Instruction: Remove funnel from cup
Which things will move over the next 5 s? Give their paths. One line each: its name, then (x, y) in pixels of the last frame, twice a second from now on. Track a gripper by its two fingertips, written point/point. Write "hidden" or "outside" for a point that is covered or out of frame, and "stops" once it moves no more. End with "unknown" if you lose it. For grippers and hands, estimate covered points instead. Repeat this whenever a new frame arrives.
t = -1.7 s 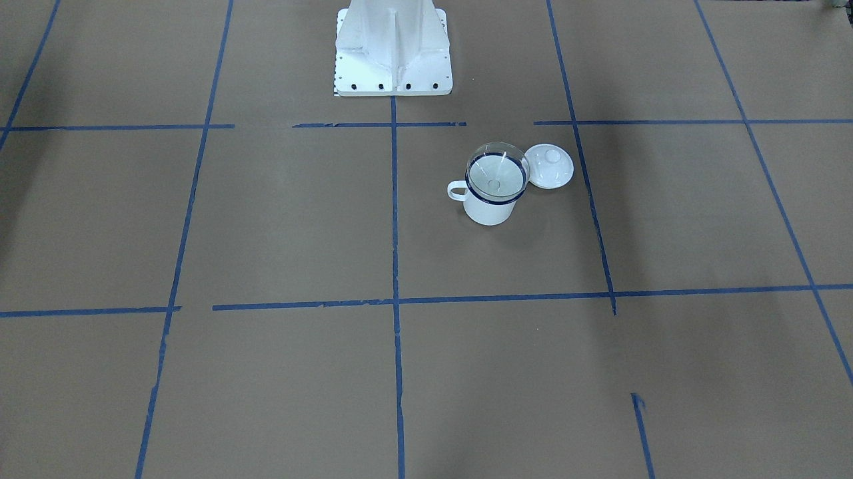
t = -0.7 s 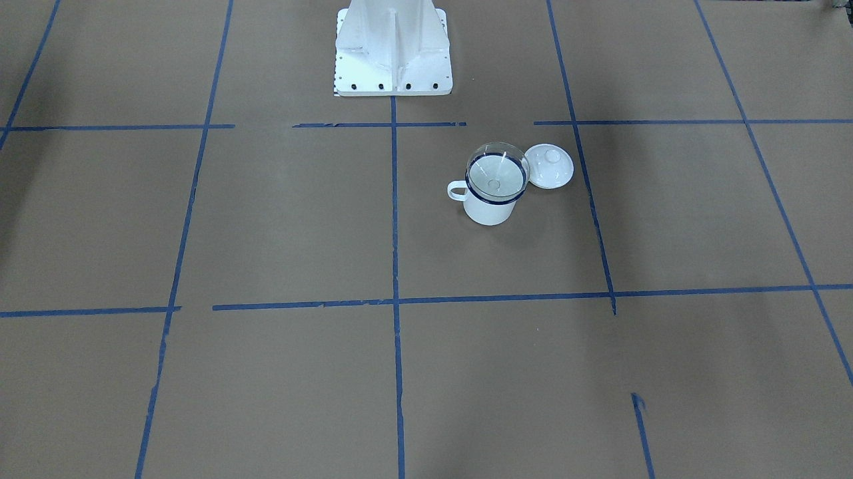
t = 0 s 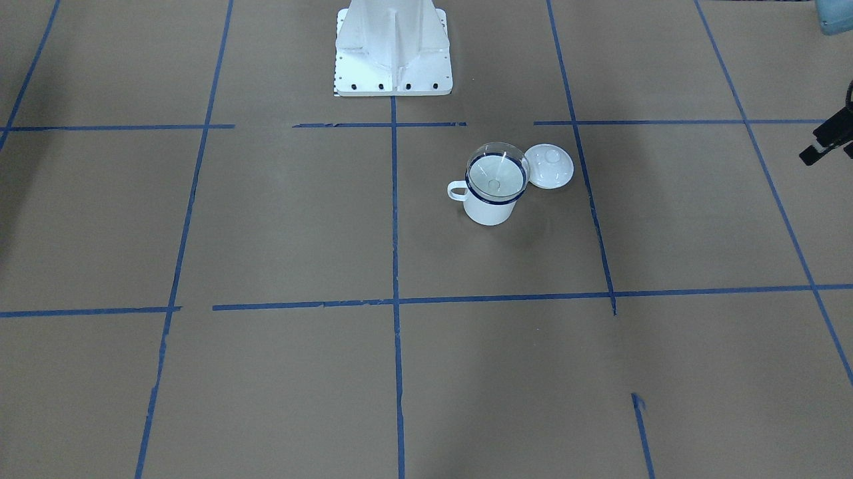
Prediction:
clear plastic funnel: (497, 173) (497, 173) (497, 173) (497, 173) (497, 173) (497, 173) (497, 173) (500, 172) (503, 170) (506, 169) (535, 191)
robot's left gripper: (846, 155)/(805, 160) (704, 157)/(668, 170) (599, 148)/(563, 168) (536, 146)/(497, 168) (512, 157)/(473, 179) (500, 176)/(461, 197) (490, 178)/(457, 196) (479, 186)/(467, 192) (470, 179)/(468, 180) (475, 177)/(473, 178) (504, 195)/(502, 196)

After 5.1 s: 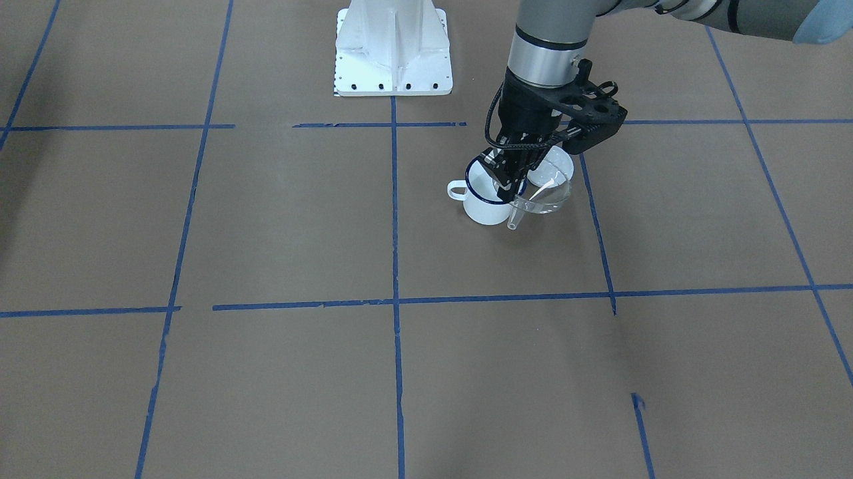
clear plastic funnel: (541, 196) (533, 258) (547, 303) (563, 345) (557, 342) stops
robot's left gripper: (508, 200)/(506, 201) (520, 265)/(519, 266) (556, 342)/(556, 343) (574, 354)/(575, 355) (561, 347)/(562, 347) (554, 342)/(554, 343) (556, 344)/(556, 345) (559, 347)/(559, 348) (557, 344)/(559, 351) (557, 332)/(561, 346) (560, 282)/(560, 297)

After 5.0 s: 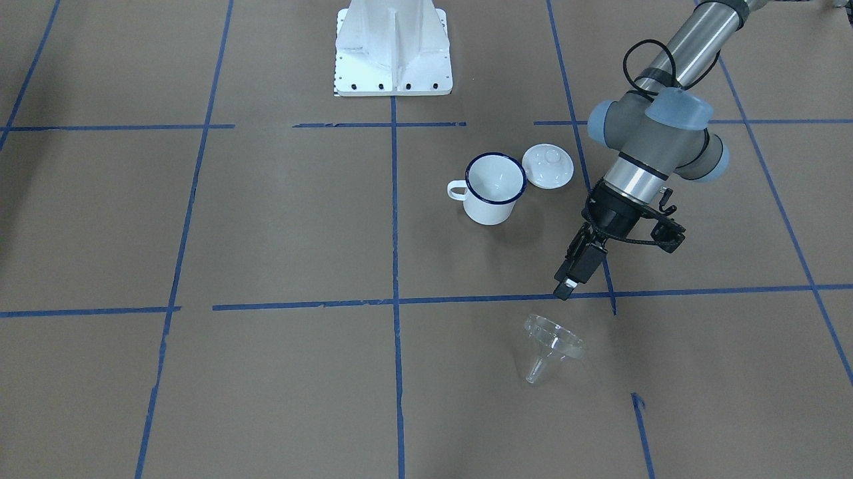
white round lid: (548, 166) (548, 166) (548, 166) (548, 166) (546, 166) (543, 166) (540, 165) (545, 148) (533, 136) (522, 148) (510, 160)
robot's left gripper: (559, 286)/(559, 301) (576, 226)/(564, 243) (578, 176)/(555, 195) (573, 152)/(547, 167) (567, 150)/(541, 165) (561, 153)/(541, 164) (547, 154)/(535, 161) (553, 135)/(541, 143) (542, 122)/(529, 130) (515, 134)/(501, 142) (505, 151)/(491, 159)

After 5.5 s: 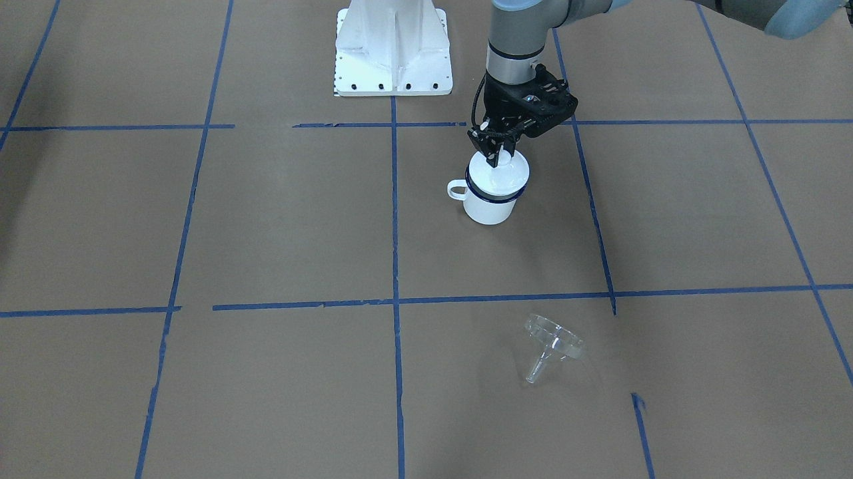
robot's left gripper: (506, 158)/(493, 166) (504, 159)/(490, 168) (504, 162)/(490, 170) (504, 165)/(489, 174) (516, 158)/(479, 180) (578, 173)/(531, 189) (733, 172)/(677, 178) outside outside stops

